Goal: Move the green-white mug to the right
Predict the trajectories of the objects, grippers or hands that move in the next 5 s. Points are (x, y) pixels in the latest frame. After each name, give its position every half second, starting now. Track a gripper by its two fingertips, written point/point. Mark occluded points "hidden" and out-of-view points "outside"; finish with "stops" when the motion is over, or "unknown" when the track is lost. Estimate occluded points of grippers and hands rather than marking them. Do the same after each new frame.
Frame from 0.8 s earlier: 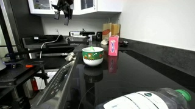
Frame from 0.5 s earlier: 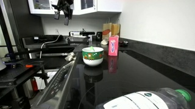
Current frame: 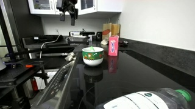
green and white mug: (93, 56) (93, 56) (93, 56) (93, 56) (94, 57) (96, 57) (97, 59) (99, 63) (99, 64) (99, 66) (99, 67)
green and white marker: (94, 54) (94, 54) (94, 54) (94, 54) (94, 54) (95, 54) (96, 56) (99, 59) (98, 60) (98, 62) (98, 63)
gripper: (63, 21)/(73, 25) (86, 35)/(95, 33) (93, 45)/(103, 43) (96, 55)/(105, 53) (100, 58)/(104, 57) (101, 59)/(102, 58) (104, 60)/(105, 60) (108, 65)/(110, 64) (108, 68)/(110, 68) (106, 69)/(110, 68) (98, 58)/(110, 58)

